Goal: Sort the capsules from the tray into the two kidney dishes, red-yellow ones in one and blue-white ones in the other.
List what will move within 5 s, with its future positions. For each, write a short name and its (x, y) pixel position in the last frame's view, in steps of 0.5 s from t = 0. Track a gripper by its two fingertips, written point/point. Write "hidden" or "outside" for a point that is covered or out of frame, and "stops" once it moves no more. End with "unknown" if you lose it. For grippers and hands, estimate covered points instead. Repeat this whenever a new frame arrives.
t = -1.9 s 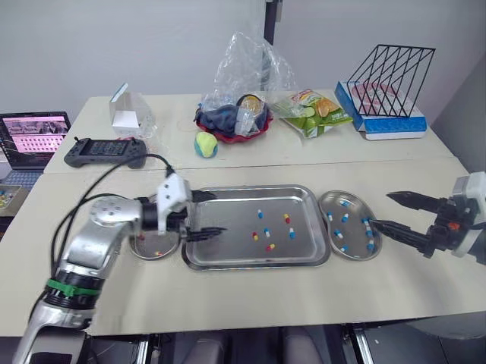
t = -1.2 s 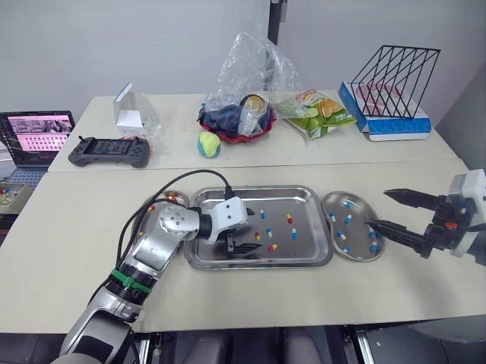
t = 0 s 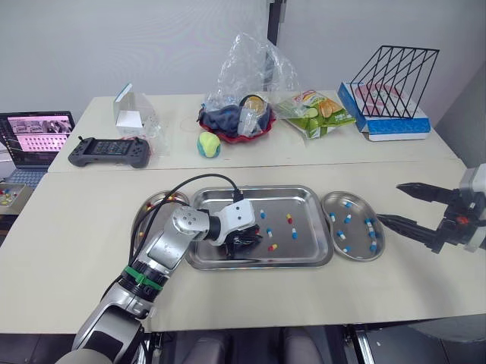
red-yellow capsule: (258, 235) (251, 225) (217, 197) (172, 209) (174, 213) (176, 214) (175, 214) (175, 214) (178, 213) hidden hidden
left gripper: (260, 231)/(262, 237) (252, 220)/(254, 228) (217, 191)/(220, 197) (172, 204)/(175, 210) (139, 185)/(154, 205) (86, 185)/(111, 201) (68, 188)/(96, 202) (84, 177)/(109, 195) (185, 201)/(191, 233) (253, 226)/(257, 251) (265, 238)/(270, 255)
right gripper: (396, 187)/(377, 215) (397, 184)/(376, 212) (393, 186)/(374, 213) (383, 186)/(366, 214) (387, 187)/(369, 213) (414, 190)/(392, 207) (424, 193)/(402, 206) (421, 190)/(399, 205) (415, 194)/(393, 209) (423, 196)/(399, 212) (426, 200)/(401, 215)

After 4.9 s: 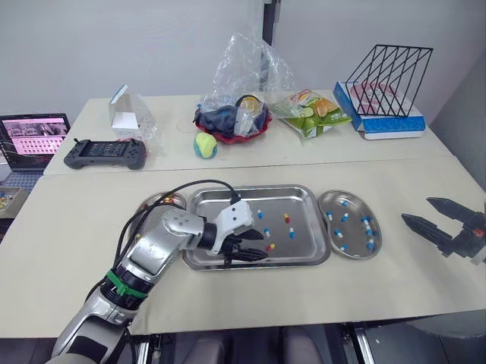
red-yellow capsule: (270, 247) (271, 247) (271, 247) (272, 247) (258, 243) (224, 234) (189, 226) (167, 221) stops
left gripper: (264, 237)/(269, 255) (267, 240)/(274, 256) (270, 241)/(275, 253) (272, 242)/(275, 249) (259, 237)/(262, 243) (222, 225)/(228, 233) (185, 212)/(194, 224) (146, 192)/(162, 207) (103, 184)/(129, 198) (85, 187)/(113, 199) (95, 186)/(121, 201)
right gripper: (426, 199)/(401, 215) (426, 203)/(402, 218) (425, 202)/(401, 218) (425, 201)/(400, 217) (421, 198)/(397, 215) (412, 194)/(390, 210) (404, 190)/(383, 206) (401, 188)/(380, 204) (410, 187)/(387, 201) (416, 188)/(391, 199) (406, 187)/(381, 199)

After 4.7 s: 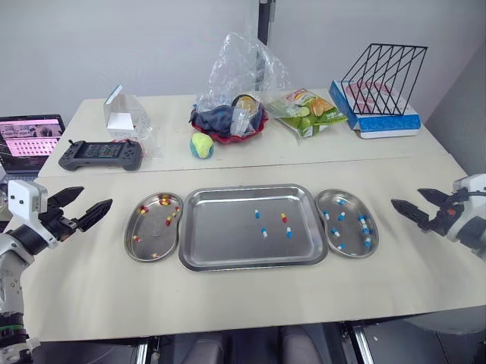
blue-white capsule: (264, 232) (267, 232) (270, 232) (270, 232) (268, 232) (264, 228) (267, 209) (298, 206) (315, 217) (332, 228) (332, 228)
left gripper: (84, 187)/(112, 199) (103, 185)/(127, 202) (121, 183)/(141, 204) (128, 187)/(147, 211) (131, 193)/(150, 220) (131, 194)/(150, 222) (125, 191)/(144, 219) (116, 193)/(136, 219) (106, 198)/(127, 222) (96, 203)/(118, 224) (90, 204)/(113, 224)
right gripper: (417, 190)/(390, 199) (399, 185)/(375, 199) (382, 181)/(360, 199) (338, 195)/(319, 214) (287, 215)/(271, 233) (263, 224)/(257, 231) (266, 206)/(264, 210) (315, 194)/(308, 199) (363, 189)/(346, 198) (410, 185)/(385, 196) (416, 187)/(390, 197)

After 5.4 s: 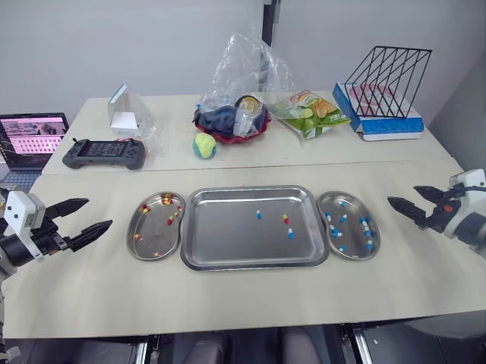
blue-white capsule: (259, 215) (264, 215) (260, 215) (258, 215) (260, 208) (270, 192) (311, 207) (324, 213) stops
left gripper: (90, 200)/(113, 221) (91, 199)/(114, 220) (103, 202)/(123, 225) (108, 203)/(128, 226) (103, 199)/(125, 223) (101, 198)/(124, 221) (106, 197)/(127, 220) (108, 197)/(129, 220) (104, 198)/(126, 220) (98, 199)/(122, 219) (97, 199)/(121, 219)
right gripper: (413, 187)/(387, 198) (391, 177)/(368, 190) (321, 188)/(299, 204) (267, 200)/(251, 215) (254, 203)/(249, 212) (268, 188)/(265, 193) (314, 204)/(311, 208) (364, 182)/(342, 196) (386, 176)/(359, 190) (402, 176)/(373, 188) (408, 179)/(379, 189)

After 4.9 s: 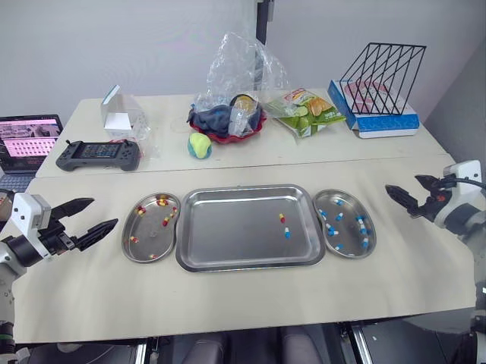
blue-white capsule: (287, 232) (289, 233) (292, 233) (294, 234) (293, 234) (291, 231) (288, 215) (320, 225) (345, 234) stops
left gripper: (94, 199)/(118, 219) (110, 196)/(130, 218) (125, 193)/(142, 218) (141, 190)/(154, 217) (141, 190)/(156, 217) (143, 189)/(157, 216) (143, 190)/(157, 217) (142, 190)/(157, 216) (136, 190)/(153, 216) (112, 195)/(133, 216) (122, 188)/(141, 211)
right gripper: (415, 177)/(385, 187) (382, 187)/(355, 200) (350, 197)/(326, 214) (317, 208)/(296, 228) (289, 232)/(277, 242) (287, 227)/(286, 233) (289, 212)/(286, 215) (340, 201)/(329, 209) (392, 190)/(372, 200) (444, 177)/(411, 186) (430, 180)/(400, 191)

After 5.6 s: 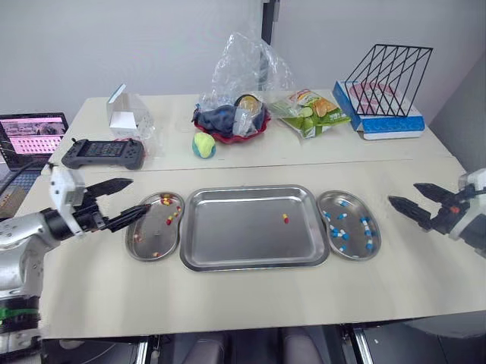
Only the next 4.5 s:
red-yellow capsule: (286, 218) (287, 218) (289, 218) (290, 219) (268, 215) (231, 207) (194, 199) (170, 219) (169, 234) (168, 234)
left gripper: (134, 180)/(151, 204) (226, 195)/(236, 225) (284, 203)/(289, 232) (294, 210)/(299, 235) (273, 210)/(277, 229) (233, 203)/(236, 216) (193, 196)/(196, 203) (163, 206)/(171, 215) (118, 199)/(136, 216) (67, 201)/(95, 214)
right gripper: (413, 185)/(388, 197) (397, 196)/(373, 212) (394, 206)/(369, 221) (405, 213)/(378, 226) (403, 211)/(377, 224) (391, 205)/(368, 219) (380, 198)/(359, 214) (374, 194)/(357, 212) (406, 173)/(383, 190) (439, 173)/(411, 187)

